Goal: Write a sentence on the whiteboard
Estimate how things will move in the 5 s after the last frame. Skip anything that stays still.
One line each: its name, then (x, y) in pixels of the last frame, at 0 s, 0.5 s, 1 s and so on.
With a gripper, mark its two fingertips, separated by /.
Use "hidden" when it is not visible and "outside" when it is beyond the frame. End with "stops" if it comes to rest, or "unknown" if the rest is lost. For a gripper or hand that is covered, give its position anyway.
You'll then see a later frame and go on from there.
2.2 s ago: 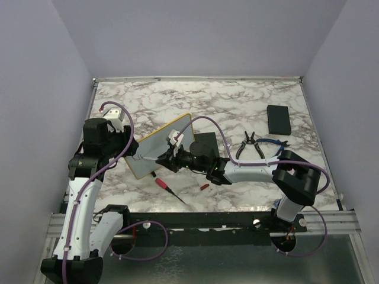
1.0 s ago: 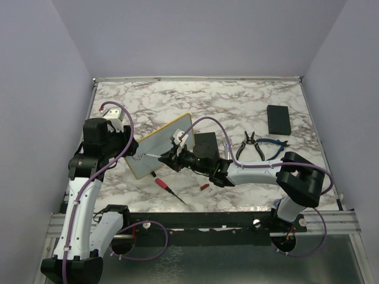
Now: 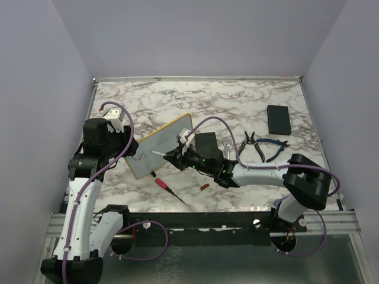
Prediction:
white marker pen: (163, 154) (162, 154) (159, 156) (160, 157) (160, 150) (160, 148) (161, 152) (162, 156) (167, 154) (167, 150) (170, 146)
robot's right gripper: (164, 156)/(164, 155) (164, 154)/(164, 153) (161, 157)/(161, 156) (162, 158)/(162, 157) (161, 150)/(162, 149) (161, 147)/(162, 147) (162, 153)/(163, 152) (163, 156)/(163, 156) (168, 155)/(169, 154) (169, 152)/(169, 151) (171, 147)/(171, 146)

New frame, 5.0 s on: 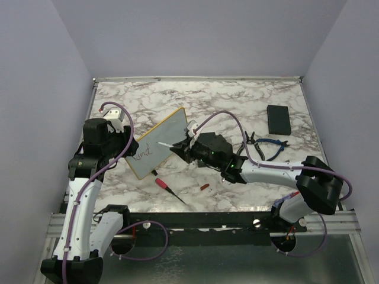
white marker pen: (170, 146) (167, 151) (164, 150) (163, 153) (164, 150) (164, 148) (166, 150) (169, 150) (167, 148) stops
robot's right gripper: (171, 148)/(171, 147) (168, 152)/(168, 152) (164, 151)/(165, 151) (164, 153)/(165, 152) (165, 150)/(166, 149) (167, 148)/(167, 147) (168, 150)/(168, 150) (170, 152)/(171, 151) (169, 149)/(169, 148) (168, 147)/(169, 146) (170, 145)/(170, 144)

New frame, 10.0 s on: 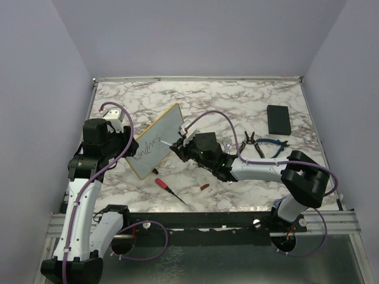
robot's right gripper: (170, 146)/(171, 146) (173, 148)/(173, 147) (174, 142)/(175, 141) (172, 138)/(173, 137) (170, 139)/(171, 139) (170, 141)/(170, 140) (173, 141)/(173, 140) (173, 142)/(173, 141) (171, 144)/(172, 143) (174, 146)/(174, 145) (174, 146)/(174, 146)

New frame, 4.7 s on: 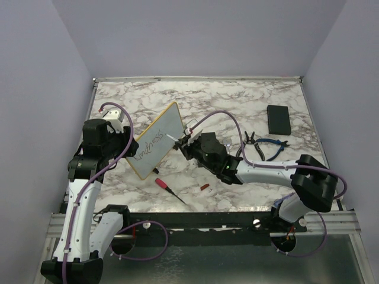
white marker pen: (176, 140) (171, 154) (164, 166) (161, 164) (162, 165) (162, 164) (162, 160) (163, 161) (165, 163) (164, 157) (165, 157)
robot's right gripper: (176, 141)/(177, 141) (170, 156)/(170, 156) (162, 166)/(163, 166) (161, 164)/(161, 164) (162, 166)/(162, 165) (162, 162)/(162, 162) (162, 159)/(162, 159) (164, 163)/(164, 162) (164, 163)/(165, 162) (164, 157)/(164, 156) (165, 157)/(165, 156)

